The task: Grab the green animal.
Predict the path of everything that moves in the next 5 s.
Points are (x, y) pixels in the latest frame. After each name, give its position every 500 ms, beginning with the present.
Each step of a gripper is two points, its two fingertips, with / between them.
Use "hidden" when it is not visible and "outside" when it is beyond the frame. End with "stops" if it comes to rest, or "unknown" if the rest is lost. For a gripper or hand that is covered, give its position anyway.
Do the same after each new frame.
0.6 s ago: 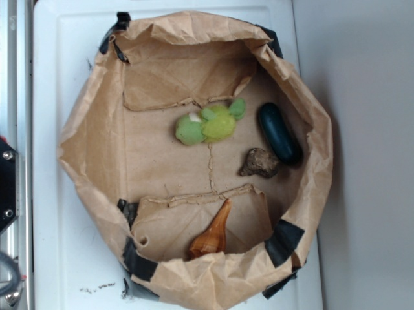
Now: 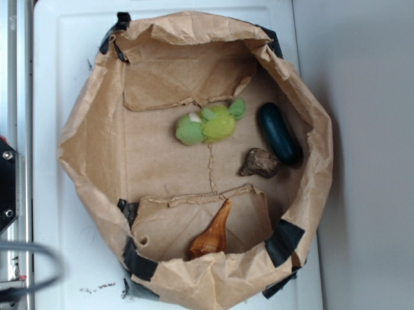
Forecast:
black robot gripper: outside outside (249, 100)/(246, 152) (244, 102)/(241, 152) (220, 110)/(216, 156) (249, 110)/(244, 155) (257, 108)/(250, 154) (241, 93)/(234, 138) (237, 80)/(231, 126) (230, 105)/(229, 143) (221, 113)/(223, 139)

